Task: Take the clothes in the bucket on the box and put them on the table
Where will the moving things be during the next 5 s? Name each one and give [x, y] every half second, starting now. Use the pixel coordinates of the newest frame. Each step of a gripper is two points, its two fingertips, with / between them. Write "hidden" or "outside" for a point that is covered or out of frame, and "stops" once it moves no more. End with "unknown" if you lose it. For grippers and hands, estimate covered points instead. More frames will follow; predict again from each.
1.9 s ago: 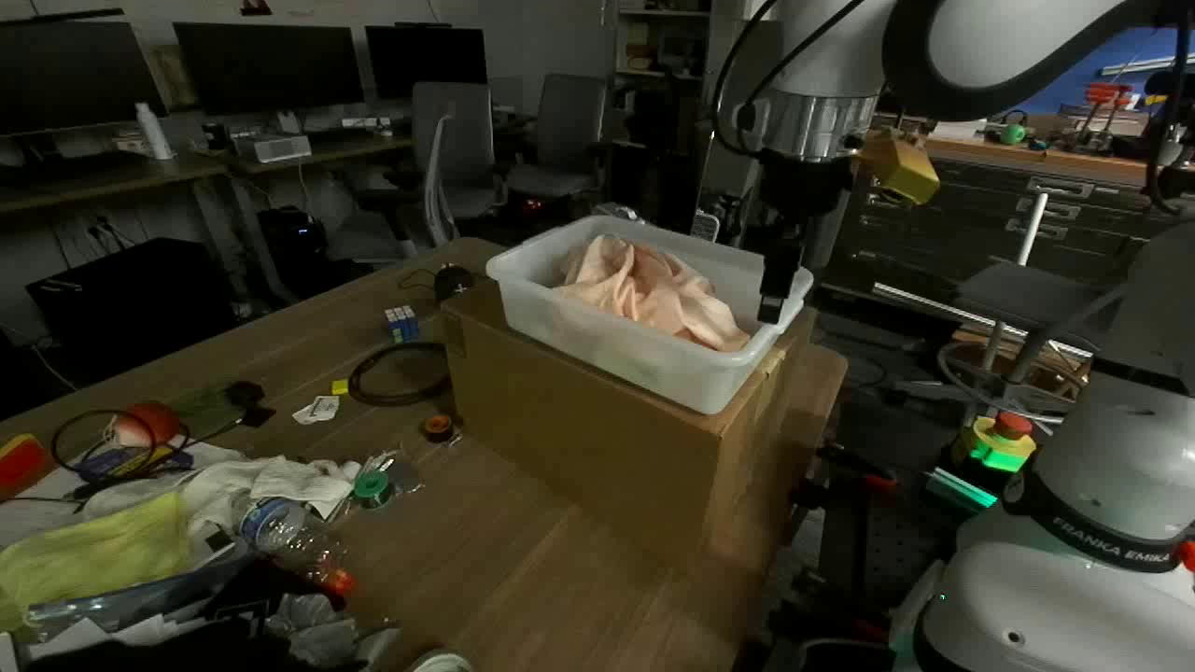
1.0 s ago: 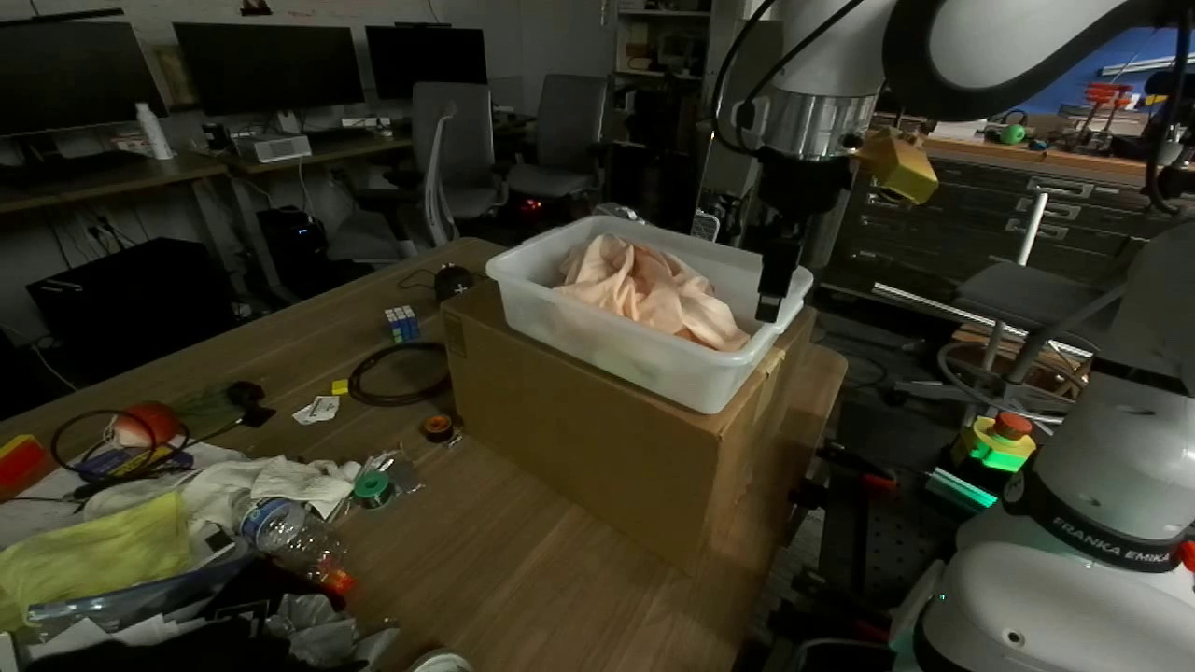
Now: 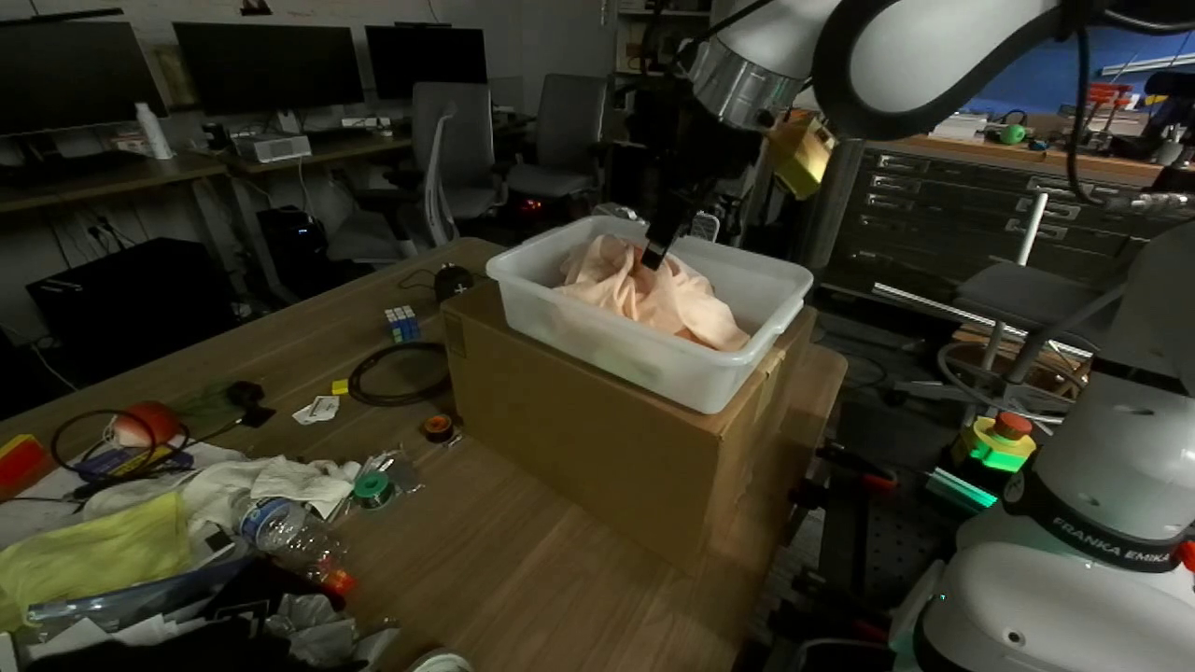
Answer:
peach shirt: [650, 299] [650, 299] [651, 300] [653, 304] [645, 279] [635, 248] [633, 217] [685, 210] [761, 194] [755, 160] [683, 174]
gripper: [674, 233]/[649, 265] [643, 253]/[610, 280] [648, 278]/[612, 306] [636, 289]/[617, 303] [620, 279]/[616, 282] [608, 212]/[602, 213] [613, 145]/[607, 145] [698, 146]/[692, 147] [796, 101]/[790, 105] [774, 42]/[769, 49] [684, 46]/[681, 55]

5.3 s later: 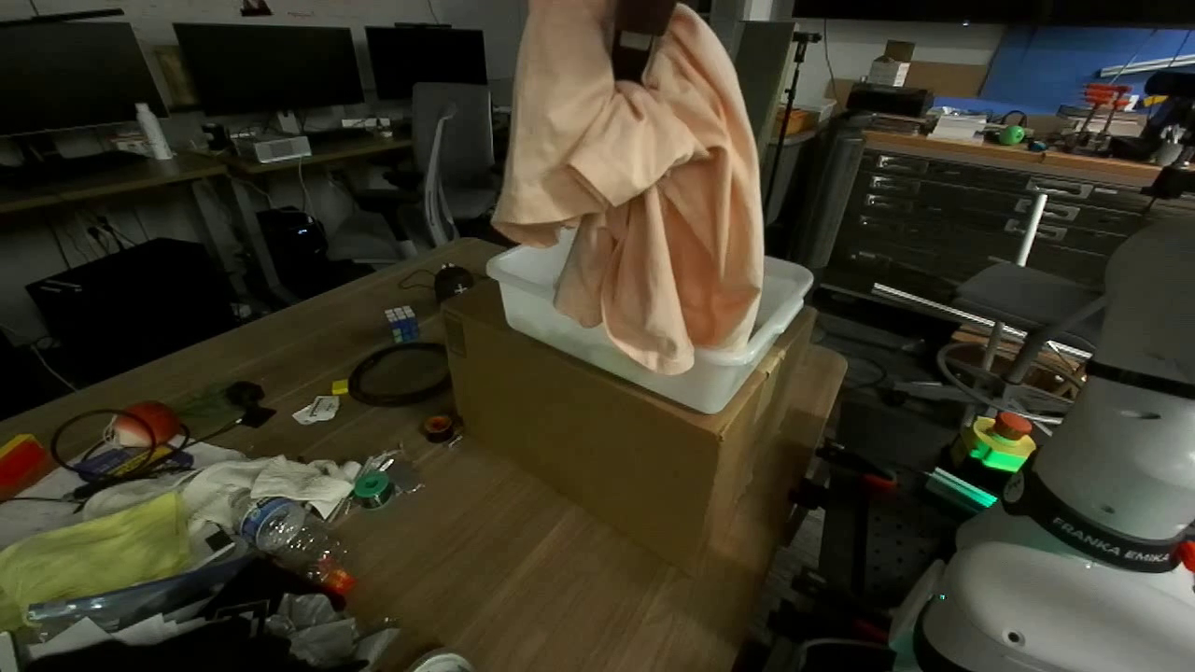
peach shirt: [637, 183] [520, 224] [439, 374] [471, 587] [515, 629] stops
gripper: [624, 60]/[623, 70] [500, 96]/[500, 103] [417, 132]/[415, 137] [431, 156]/[425, 194] [481, 108]/[454, 153] [561, 173]/[523, 210] [619, 202]/[578, 233] [652, 223]/[610, 248] [664, 245]/[618, 265] [663, 265]/[617, 283] [658, 289]/[612, 310]

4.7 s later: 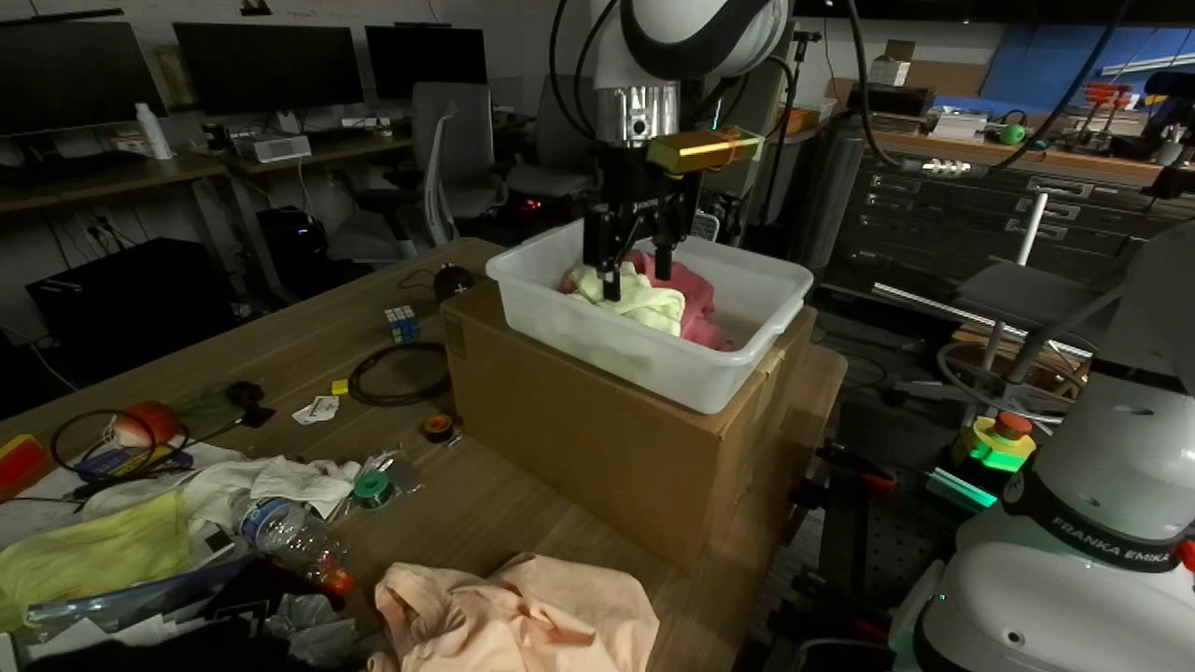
light green cloth: [625, 301] [628, 303] [629, 307] [629, 307] [625, 304] [617, 282] [612, 216] [639, 180] [669, 217] [656, 256] [609, 287]
gripper: [661, 278]/[615, 297] [655, 295]/[609, 316] [653, 298]/[605, 319] [644, 309]/[615, 322] [626, 312]/[623, 313] [610, 274]/[606, 275] [619, 176]/[614, 177] [651, 105]/[646, 107] [677, 171]/[674, 176] [641, 214]/[640, 221] [572, 215]/[572, 220]

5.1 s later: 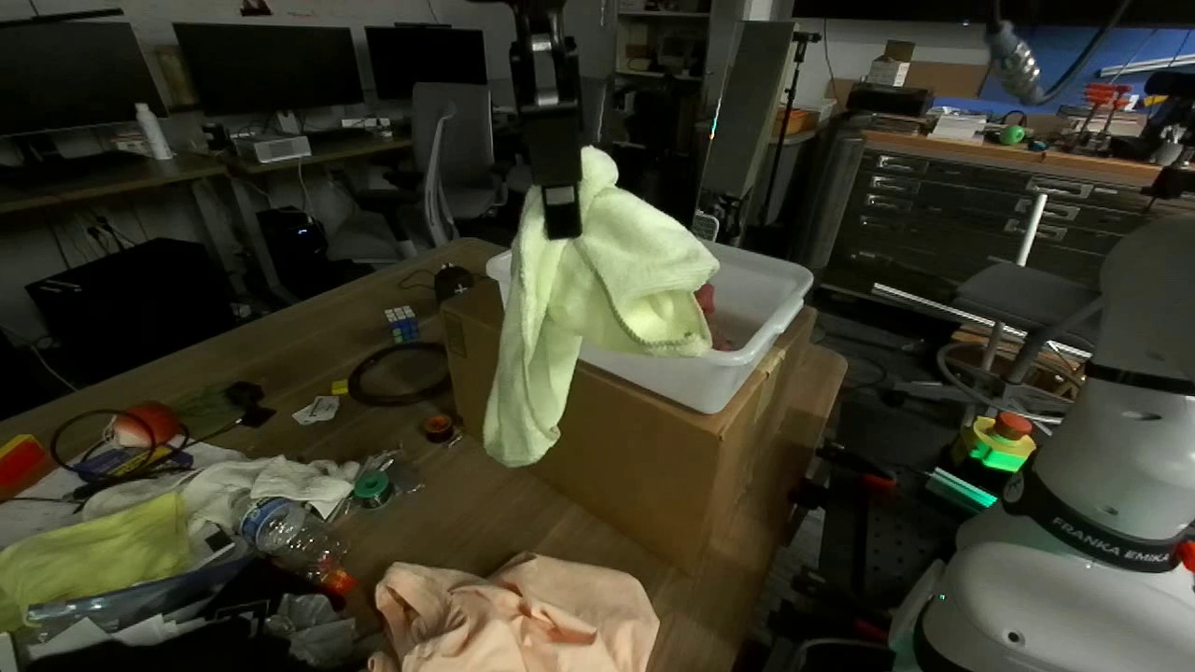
light green cloth: [592, 295] [573, 589] [571, 609] stops
gripper: [563, 223]/[564, 229] [560, 265]/[574, 310] [568, 207]/[572, 269] [620, 191]/[600, 235] [669, 234]/[638, 261] [672, 258]/[634, 277] [662, 271]/[623, 290] [664, 271]/[625, 296] [655, 276]/[616, 301] [653, 281]/[614, 308] [648, 289]/[620, 309]

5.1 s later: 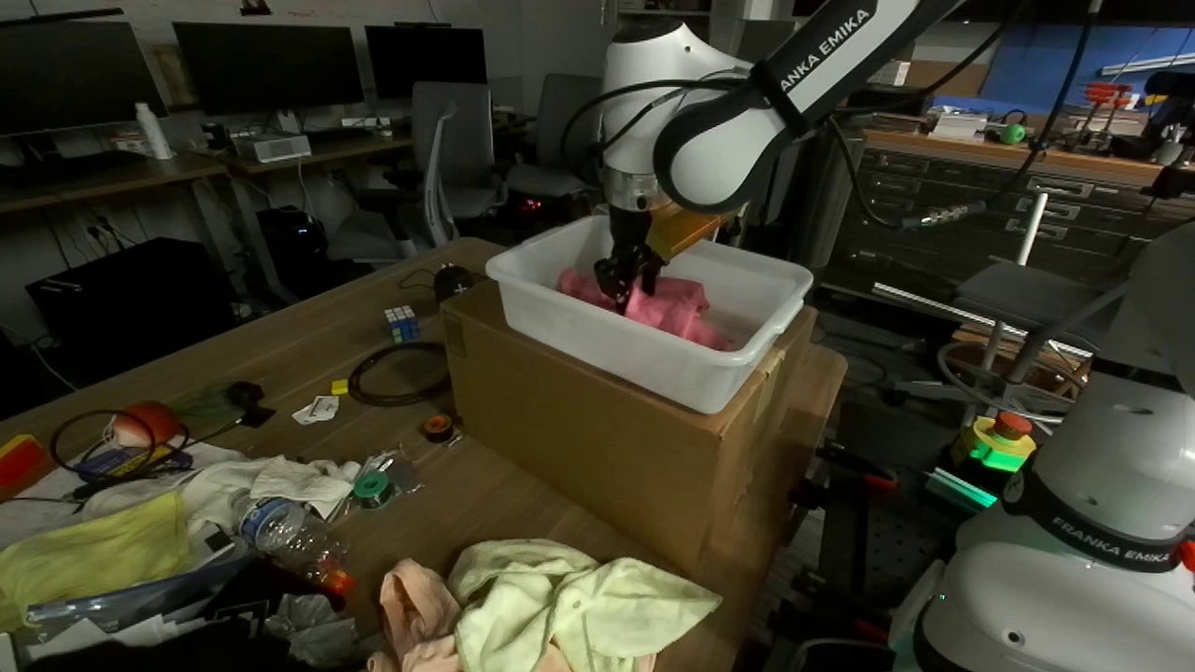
pink cloth: [644, 310] [644, 312] [638, 286] [630, 258] [625, 239] [607, 267] [584, 356] [583, 477] [603, 625] stops
gripper: [646, 290]/[621, 308] [637, 299]/[633, 302] [637, 263]/[633, 266] [635, 176]/[630, 178] [635, 135]/[630, 138] [616, 216]/[613, 221] [582, 265]/[582, 272] [590, 293]/[606, 319] [592, 240]/[630, 301] [644, 196]/[648, 247] [733, 189]/[723, 229]

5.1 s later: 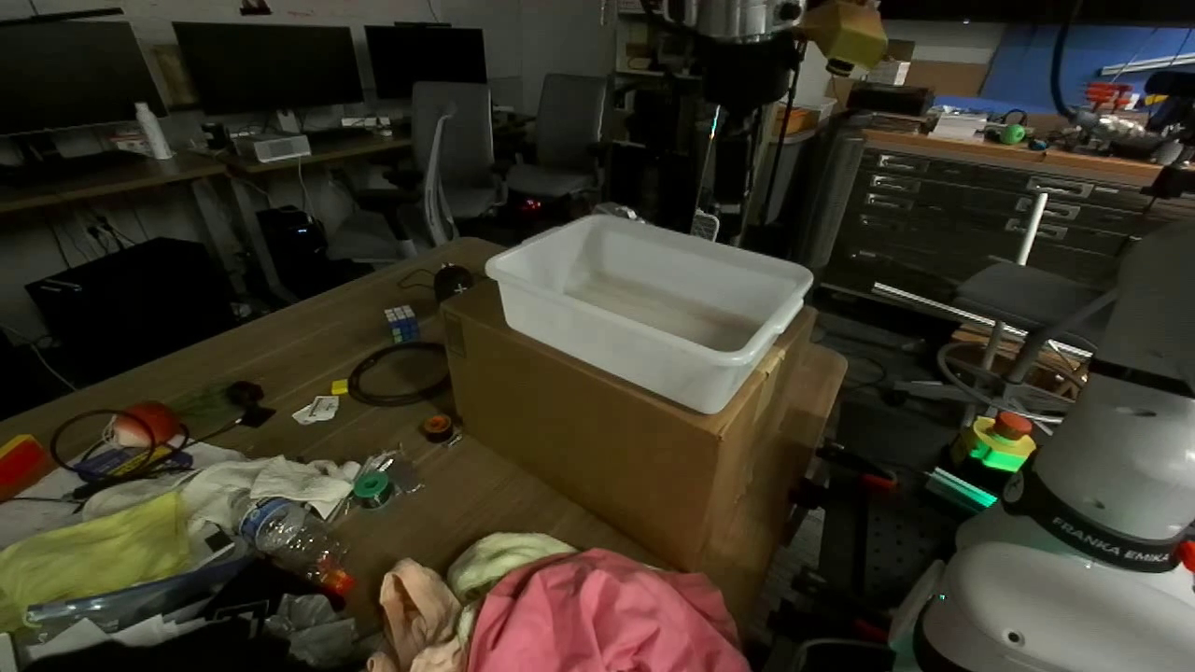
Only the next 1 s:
gripper: [741, 190]/[730, 229] [765, 197]/[752, 235] [771, 209]/[755, 244]

